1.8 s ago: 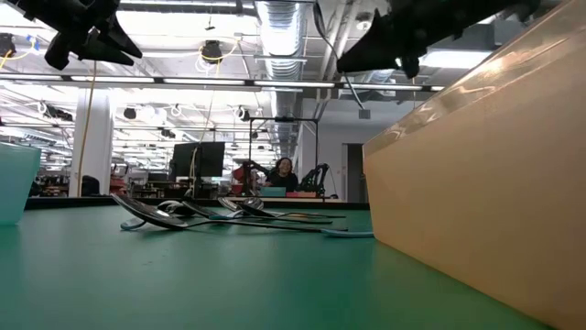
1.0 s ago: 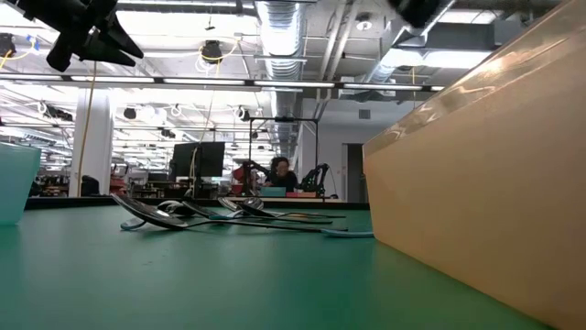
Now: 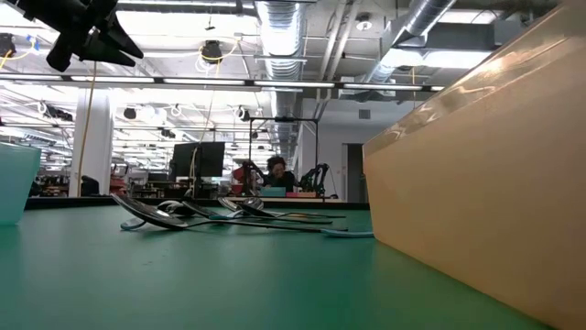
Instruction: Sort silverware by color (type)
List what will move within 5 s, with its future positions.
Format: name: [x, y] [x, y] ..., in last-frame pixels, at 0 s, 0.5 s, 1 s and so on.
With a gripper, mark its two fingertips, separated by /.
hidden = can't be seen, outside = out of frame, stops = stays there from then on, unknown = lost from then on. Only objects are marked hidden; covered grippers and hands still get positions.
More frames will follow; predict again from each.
robot's right gripper: outside outside outside outside outside outside outside outside outside outside outside/[546, 24]

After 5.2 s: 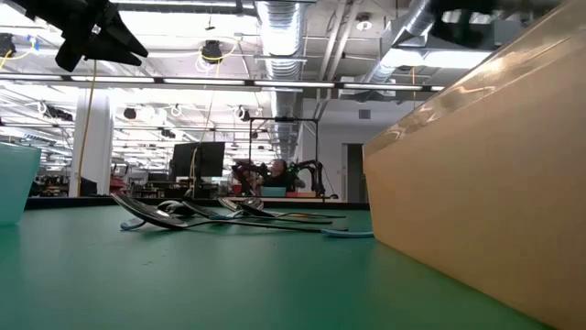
robot's left gripper: [143, 64]/[148, 58] [162, 71]/[167, 66] [185, 35]/[187, 26] [187, 31]/[188, 22] [199, 19]/[199, 8] [196, 42]/[198, 33] [208, 71]/[210, 64] [206, 63]/[207, 55] [207, 88]/[208, 82] [204, 94]/[205, 86] [208, 81]/[206, 73]
robot's right gripper: outside/[435, 9] [340, 8]/[342, 22] [323, 3]/[326, 14] [327, 4]/[329, 13] outside [382, 15]/[383, 23] [371, 98]/[373, 102] [370, 103]/[372, 107] [390, 122]/[394, 125] [444, 149]/[447, 148] [459, 183]/[460, 180]

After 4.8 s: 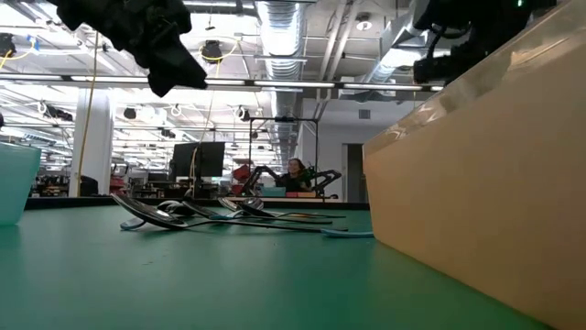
orange-handled utensil: hidden hidden hidden hidden hidden hidden hidden hidden [175, 73] [87, 23] [60, 5]
robot's left gripper: [206, 85]/[205, 77] [209, 83]/[209, 77] [209, 85]/[209, 79] [209, 85]/[209, 79] [209, 86]/[210, 79] [214, 78]/[216, 71] [224, 59]/[225, 51] outside outside outside outside
robot's right gripper: [444, 156]/[446, 154] [487, 208]/[484, 205] [478, 208]/[479, 207] [500, 229]/[501, 226] [500, 232]/[501, 231] [461, 212]/[462, 212] [364, 160]/[365, 160] [292, 74]/[293, 75] [166, 31]/[166, 32] outside outside

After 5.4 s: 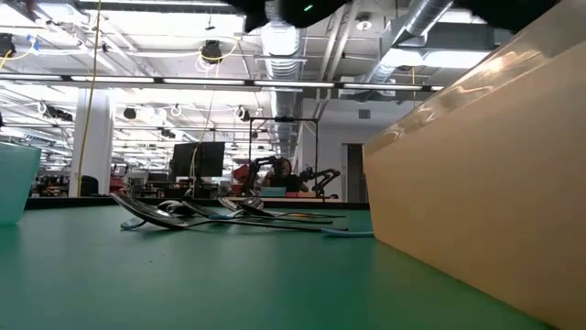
robot's right gripper: outside outside outside outside outside outside outside outside outside outside [10, 59]/[19, 64]

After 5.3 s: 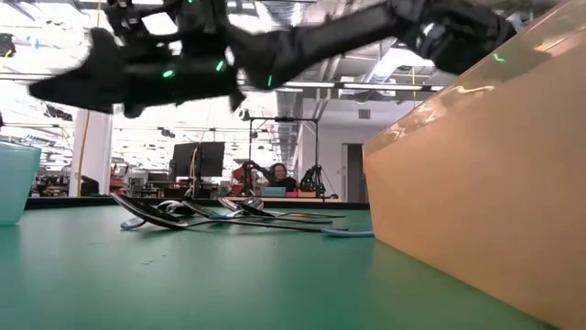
blue-handled spoon: [239, 211] [239, 211] [239, 211] [239, 211] [239, 211] [239, 211] [239, 211] [239, 211] [240, 211] [251, 210] [266, 208]
dark metal spoon: [284, 214] [284, 214] [284, 214] [284, 214] [284, 214] [284, 214] [284, 214] [284, 214] [284, 214] [316, 214] [360, 214]
dark metal fork: [249, 217] [249, 217] [249, 217] [249, 217] [249, 217] [249, 217] [249, 217] [249, 217] [248, 217] [256, 217] [269, 216]
robot's left gripper: outside outside outside [149, 11]/outside [168, 59]/[170, 51] [174, 74]/[177, 68] stops
robot's right gripper: [31, 82]/[38, 86] outside outside outside [407, 43]/[406, 49] [388, 90]/[388, 94] [327, 121]/[328, 126] [238, 143]/[250, 146] [247, 207]/[261, 206] [248, 206]/[254, 206] [247, 199]/[248, 199]

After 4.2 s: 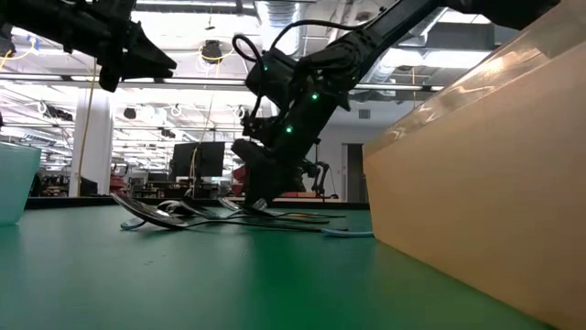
blue-handled spoon: [240, 211] [259, 210] [266, 204] [271, 151] [330, 76] hidden hidden hidden hidden hidden hidden
dark metal spoon: [284, 214] [337, 214] [361, 214] stops
dark metal fork: [246, 217] [263, 217] [270, 216] stops
robot's right gripper: [246, 206]/[259, 205] [249, 203]/[250, 203] [246, 194]/[246, 194] [244, 149]/[244, 149] [297, 72]/[297, 72] [392, 10]/[393, 10] [475, 8]/[475, 8] outside outside outside outside

